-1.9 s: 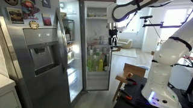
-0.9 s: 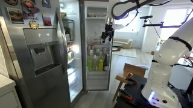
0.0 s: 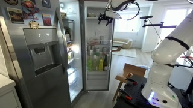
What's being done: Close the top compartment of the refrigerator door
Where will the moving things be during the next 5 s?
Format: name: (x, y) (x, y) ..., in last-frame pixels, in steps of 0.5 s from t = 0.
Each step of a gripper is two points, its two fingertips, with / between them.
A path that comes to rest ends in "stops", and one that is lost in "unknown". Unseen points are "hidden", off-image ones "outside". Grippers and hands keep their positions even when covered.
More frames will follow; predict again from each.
gripper: (106, 25)/(99, 24) (105, 20)/(98, 18) (103, 16)/(96, 13) (102, 10)/(96, 7) (103, 5)/(97, 2) (101, 4)/(95, 1) (100, 5)/(94, 2) (100, 5)/(94, 3) (99, 4)/(93, 1) (99, 3)/(93, 0) (102, 1)/outside

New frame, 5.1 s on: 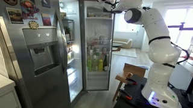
clear plastic compartment lid: (100, 6) (100, 6) (100, 6) (100, 6) (100, 6) (100, 6) (100, 9) (100, 11) stops
gripper: (103, 1)/outside (101, 4)/(96, 3) (100, 5)/(98, 4) (97, 5)/(97, 5) (97, 7)/(96, 7) (97, 8)/(97, 8) (98, 11)/(98, 11) (98, 15)/(98, 15) (97, 17)/(97, 17) (97, 16)/(97, 16) (99, 16)/(99, 16)

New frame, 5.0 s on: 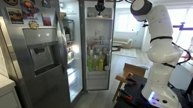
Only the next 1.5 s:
gripper: (99, 16)/(99, 16) (103, 15)/(99, 14) (104, 14)/(99, 13) (104, 15)/(99, 13)

